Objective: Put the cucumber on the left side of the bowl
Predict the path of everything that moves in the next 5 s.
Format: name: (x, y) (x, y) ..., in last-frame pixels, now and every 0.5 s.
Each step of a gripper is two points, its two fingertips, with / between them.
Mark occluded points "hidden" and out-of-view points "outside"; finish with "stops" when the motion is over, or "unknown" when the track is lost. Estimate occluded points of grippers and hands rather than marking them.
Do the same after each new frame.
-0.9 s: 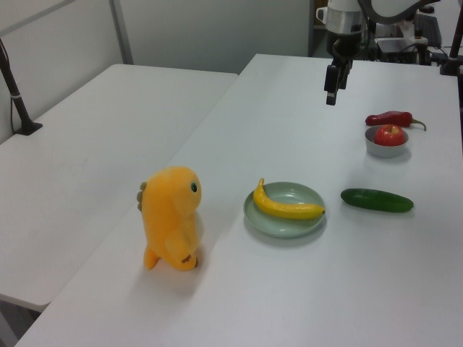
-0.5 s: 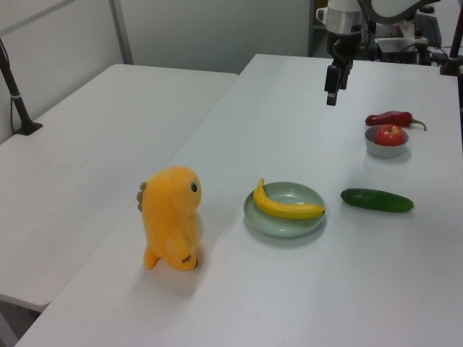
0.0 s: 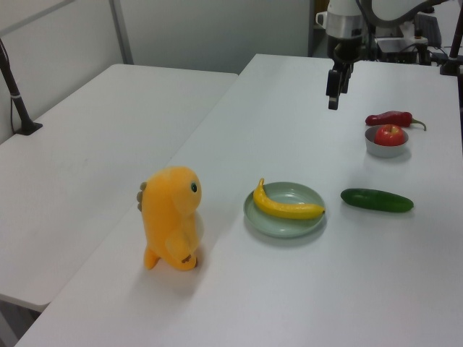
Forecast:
green cucumber: (377, 200) (377, 200) (377, 200) (377, 200) (377, 200) (374, 201) (359, 183) (347, 166) (354, 160) (364, 149) (373, 145)
gripper: (343, 94)/(333, 109) (349, 117)/(344, 135) (378, 147)/(379, 168) (379, 177)/(381, 199) (373, 189)/(375, 211) (371, 197)/(372, 208) (357, 179)/(356, 190) (344, 160)/(341, 169) (348, 156)/(345, 165) (364, 144)/(359, 153) (372, 140)/(367, 149)

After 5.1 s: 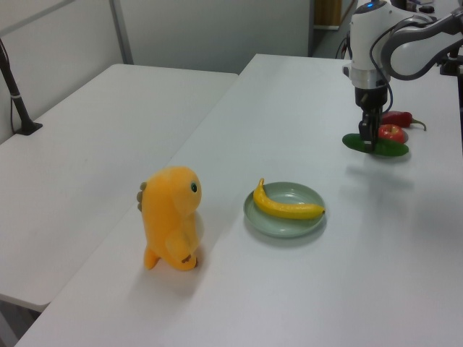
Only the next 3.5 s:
green cucumber: (375, 145) (381, 147) (385, 149) (390, 161) (391, 163) stops
gripper: (374, 141)/(370, 150) (380, 143)/(377, 152) (383, 145)/(380, 154) (385, 136)/(379, 155) (366, 113)/(359, 131) (349, 73)/(336, 85) (342, 75)/(327, 86) (341, 90)/(328, 103)

